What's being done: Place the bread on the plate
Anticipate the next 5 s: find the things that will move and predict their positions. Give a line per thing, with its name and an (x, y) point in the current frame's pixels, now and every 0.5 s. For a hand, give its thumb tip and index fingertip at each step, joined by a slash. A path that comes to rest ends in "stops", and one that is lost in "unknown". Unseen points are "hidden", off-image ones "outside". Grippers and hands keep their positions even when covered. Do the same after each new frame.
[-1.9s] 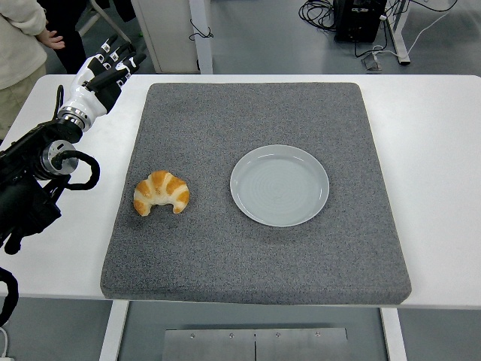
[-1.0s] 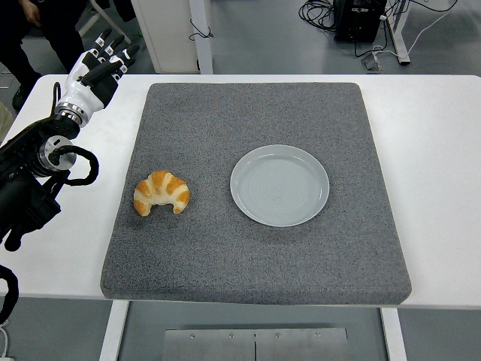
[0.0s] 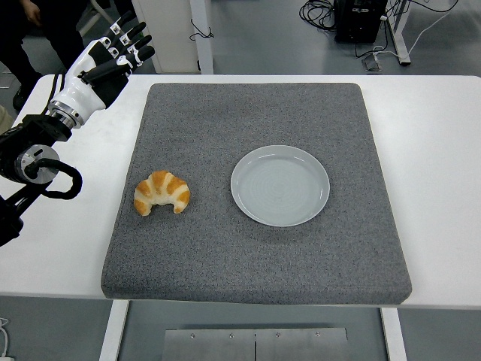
golden croissant: (162, 191) (162, 191) (162, 191) (162, 191) (162, 191) (162, 191) (162, 191) (162, 191) (163, 189) (162, 174) (142, 128)
black and white robot hand: (153, 50)/(131, 13) (155, 59)/(133, 14) (164, 111)/(146, 45) (161, 161)/(158, 87) (156, 197)/(169, 125) (157, 208)/(173, 140) (172, 208)/(182, 144) (173, 209)/(186, 146) (173, 205)/(181, 148) (172, 188)/(183, 161) (152, 142)/(165, 114)

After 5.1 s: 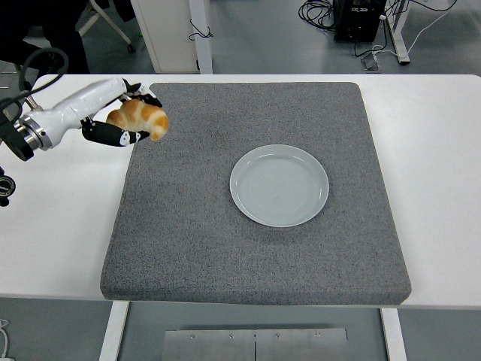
golden croissant: (138, 120) (130, 50) (171, 42) (231, 72) (280, 100) (295, 133) (288, 161) (283, 179) (280, 185) (278, 182) (276, 180)
black and white robot hand: (149, 135)/(162, 106) (142, 70)/(159, 36) (181, 62)/(202, 29) (237, 92)/(262, 63) (282, 119)/(310, 95) (296, 148)/(324, 129) (288, 174)/(313, 157) (283, 191)/(306, 174) (281, 197)/(303, 180) (281, 194)/(303, 176) (281, 200)/(321, 160)

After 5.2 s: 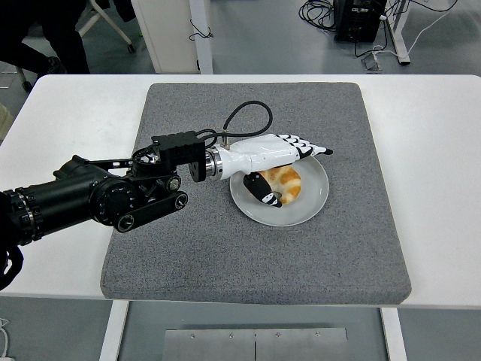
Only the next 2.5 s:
black and white robot hand: (280, 205)/(332, 152) (275, 155)/(316, 88) (258, 102)/(276, 22) (231, 77)/(221, 2) (193, 64)/(160, 10) (170, 77)/(135, 34)

